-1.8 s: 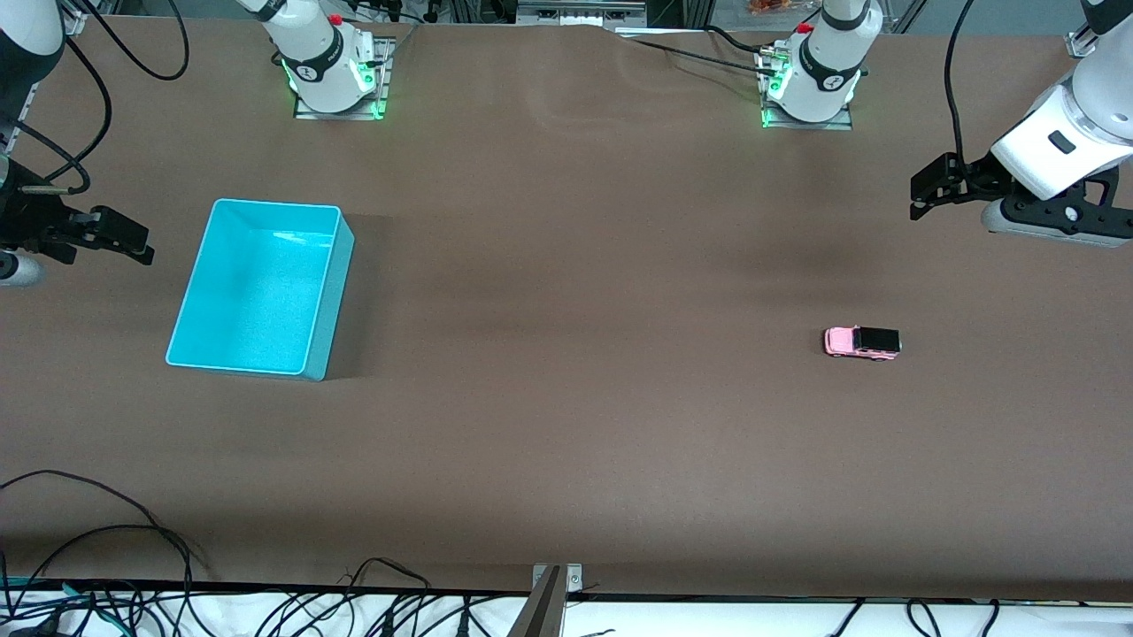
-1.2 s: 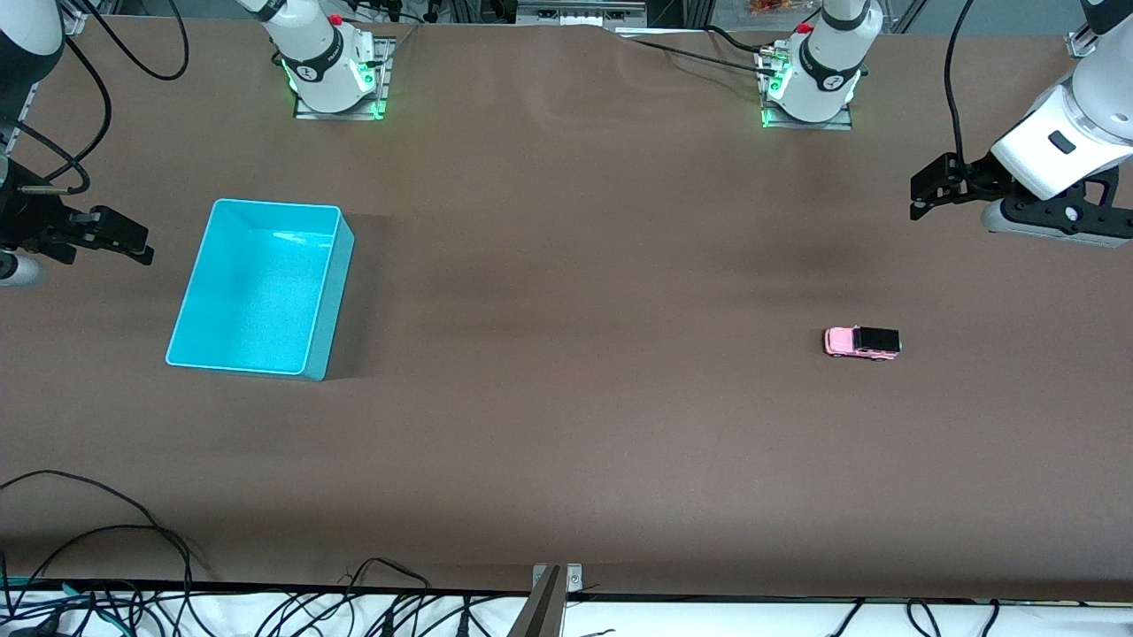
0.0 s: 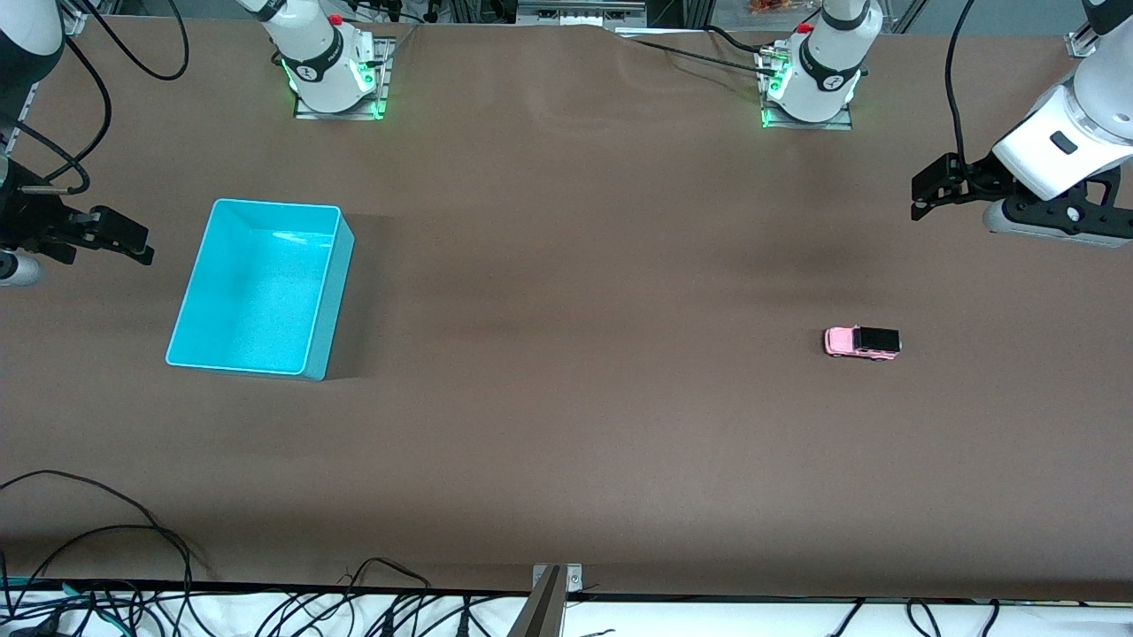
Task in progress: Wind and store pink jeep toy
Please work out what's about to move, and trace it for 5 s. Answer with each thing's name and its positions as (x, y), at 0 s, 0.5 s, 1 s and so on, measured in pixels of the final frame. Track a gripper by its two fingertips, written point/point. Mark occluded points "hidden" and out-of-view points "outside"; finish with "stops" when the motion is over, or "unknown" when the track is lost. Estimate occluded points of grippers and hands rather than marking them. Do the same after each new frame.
robot's left gripper: (917, 213)/(990, 223) (919, 214)/(992, 223) (920, 214)/(992, 223) (912, 225)/(982, 235) (901, 237)/(967, 249) (919, 242)/(972, 280) (914, 264)/(941, 316) (891, 286)/(899, 338) (886, 315)/(889, 361) (874, 318)/(875, 363) (871, 330)/(871, 354)

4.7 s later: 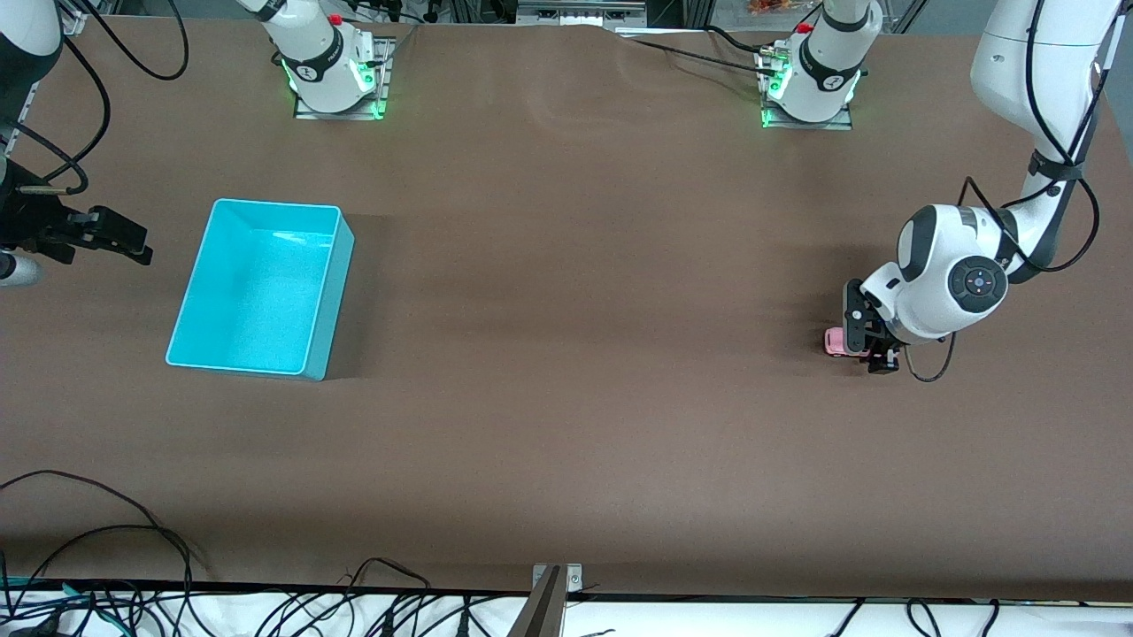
pink toy jeep with black roof: (862, 343) (878, 344) (895, 345) (939, 345) (984, 345) (981, 345) (939, 344) (896, 342) (836, 340) (687, 336) (501, 329)
robot's left gripper: (870, 320)/(871, 361) (873, 330)/(874, 354) (887, 330)/(889, 354) (950, 332)/(953, 356) (995, 330)/(999, 354) (1002, 330)/(1007, 354) (1004, 319)/(1010, 359) (1030, 308)/(1044, 356) (1033, 286)/(1061, 333) (1002, 270)/(1037, 318) (951, 262)/(992, 307)

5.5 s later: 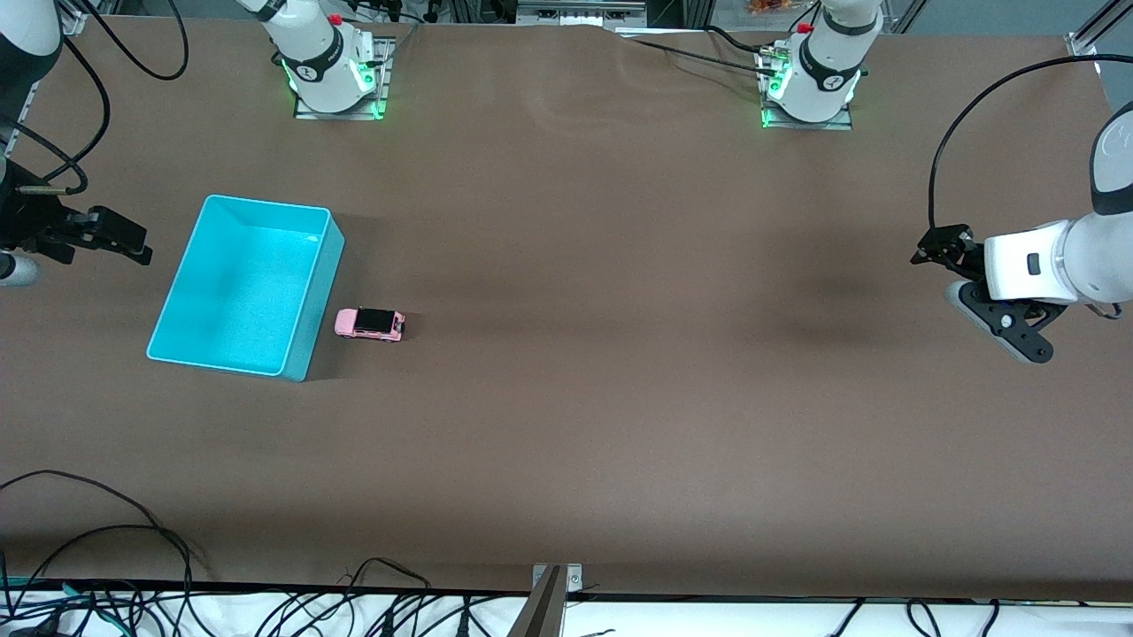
pink toy jeep with black roof: (370, 324) (370, 324) (370, 324) (370, 324) (370, 324) (370, 324) (363, 325) (296, 308) (243, 269) (248, 250) (260, 255)
robot's left gripper: (920, 258)/(969, 297) (900, 260)/(957, 288) (906, 263)/(970, 284) (920, 268)/(987, 280) (905, 230)/(975, 243) stops
robot's right gripper: (75, 257)/(145, 258) (133, 267)/(201, 261) (230, 297)/(281, 259) (310, 330)/(328, 279) (340, 345)/(350, 298) (369, 342)/(377, 298) (374, 341)/(377, 316) (304, 327)/(309, 298) (225, 279)/(232, 250) (255, 261)/(261, 237) (263, 267)/(268, 243)

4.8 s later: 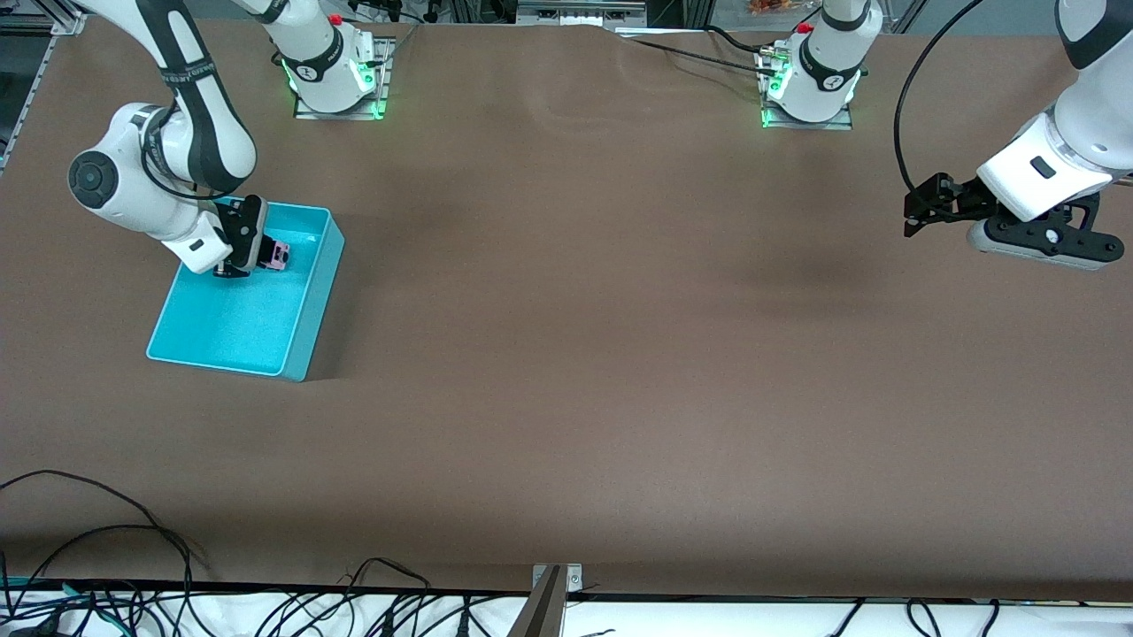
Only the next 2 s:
robot's right gripper: (260, 265)/(266, 241) (257, 277)/(268, 238) (218, 300)/(242, 253) (147, 294)/(201, 263) (68, 253)/(140, 249)

